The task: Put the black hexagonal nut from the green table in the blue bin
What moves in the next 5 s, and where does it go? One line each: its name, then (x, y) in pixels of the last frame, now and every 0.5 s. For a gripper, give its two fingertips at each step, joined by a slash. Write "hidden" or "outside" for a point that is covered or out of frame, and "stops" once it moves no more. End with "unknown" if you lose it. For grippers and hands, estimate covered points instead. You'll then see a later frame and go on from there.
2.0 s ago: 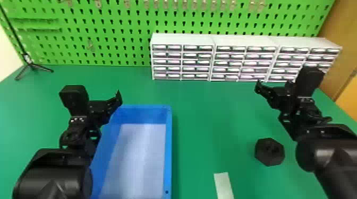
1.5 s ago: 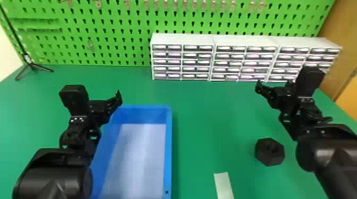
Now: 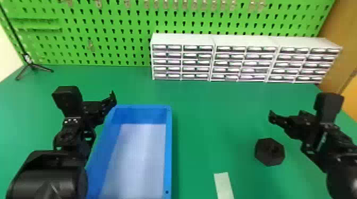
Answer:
robot's left gripper: (80, 92)/(111, 91) (74, 92)/(105, 91) (71, 91)/(103, 90) (69, 91)/(102, 91) (69, 90)/(101, 90) (69, 90)/(101, 90) (69, 90)/(101, 90) (70, 90)/(102, 91) (71, 90)/(103, 90) stops
robot's right gripper: (271, 112)/(298, 113) (286, 132)/(315, 132) (288, 146)/(317, 142) (283, 160)/(309, 153) (290, 165)/(314, 154) (289, 167)/(312, 154) (287, 166)/(310, 153) (282, 164)/(304, 150) (273, 156)/(292, 141) (263, 162)/(279, 145) (254, 163)/(269, 146)

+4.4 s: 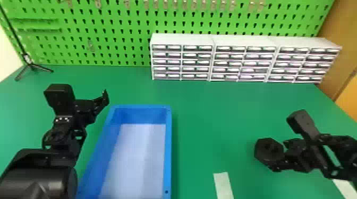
black hexagonal nut: (269, 152) (269, 152) (269, 152) (269, 152) (266, 153) (265, 153) (266, 150) (268, 132) (257, 108) (225, 93) (191, 89)
robot's right gripper: (265, 162)/(282, 145) (255, 162)/(271, 145) (251, 165)/(266, 148) (252, 166)/(266, 150) (252, 162)/(260, 153) (255, 159)/(258, 155) (257, 155)/(260, 152) (259, 138)/(263, 134) (248, 112)/(251, 108) (216, 97)/(219, 93) (181, 92)/(184, 88)

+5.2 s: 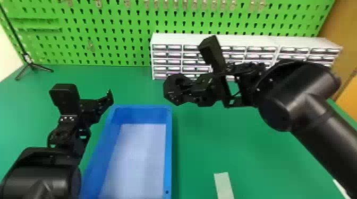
black hexagonal nut: (178, 89) (157, 105) (140, 119) (140, 125) (139, 130) (139, 132) (127, 163) (120, 184) stops
robot's right gripper: (169, 95)/(172, 90) (142, 112)/(145, 107) (131, 128)/(134, 123) (130, 139)/(132, 133) (130, 141)/(133, 135) (130, 141)/(133, 136) (129, 146)/(137, 129) (131, 150)/(143, 123) (132, 148)/(144, 121) (145, 130)/(157, 106) (166, 102)/(181, 84)

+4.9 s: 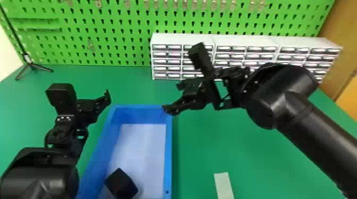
robot's right gripper: (162, 108)/(175, 88) (188, 86)/(205, 71) (207, 78)/(226, 66) (222, 77)/(241, 69) (231, 77)/(254, 73) (235, 79)/(260, 79) (239, 79)/(265, 79) (237, 82)/(263, 82) (237, 85)/(263, 85) (237, 87)/(264, 86) (236, 90)/(263, 88)

